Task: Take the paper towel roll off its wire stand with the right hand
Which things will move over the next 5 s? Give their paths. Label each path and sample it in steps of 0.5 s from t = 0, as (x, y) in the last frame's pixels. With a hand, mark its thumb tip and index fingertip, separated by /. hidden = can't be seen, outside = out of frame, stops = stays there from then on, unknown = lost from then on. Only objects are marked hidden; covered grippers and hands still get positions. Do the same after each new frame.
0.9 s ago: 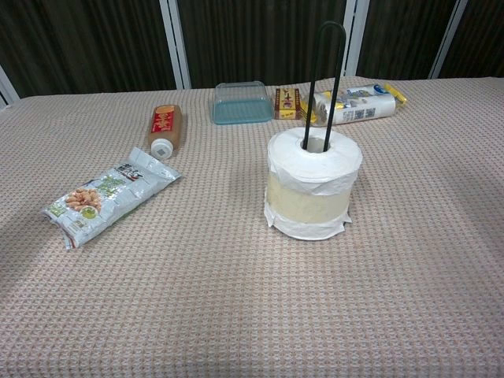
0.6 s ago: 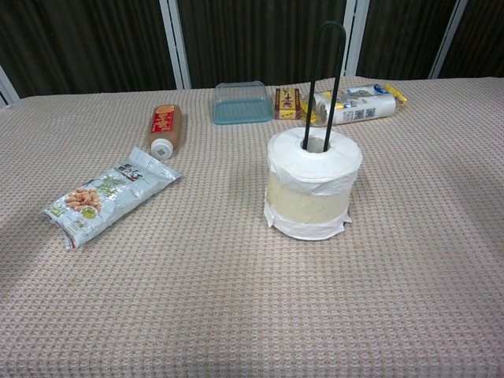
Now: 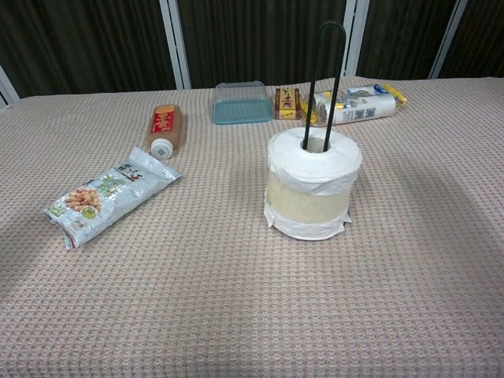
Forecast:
white paper towel roll: (312, 183) (312, 183) (312, 183) (312, 183) (307, 176) (310, 149) (315, 55) (338, 7) (421, 32) (457, 133) (462, 178)
right robot hand: outside (434, 169)/(417, 100) (360, 187)/(347, 126) (332, 195)/(327, 127) (323, 190)/(324, 131) (327, 161)/(331, 98) (335, 72)/(345, 8) outside outside (489, 137)/(481, 72) (493, 175)/(478, 98)

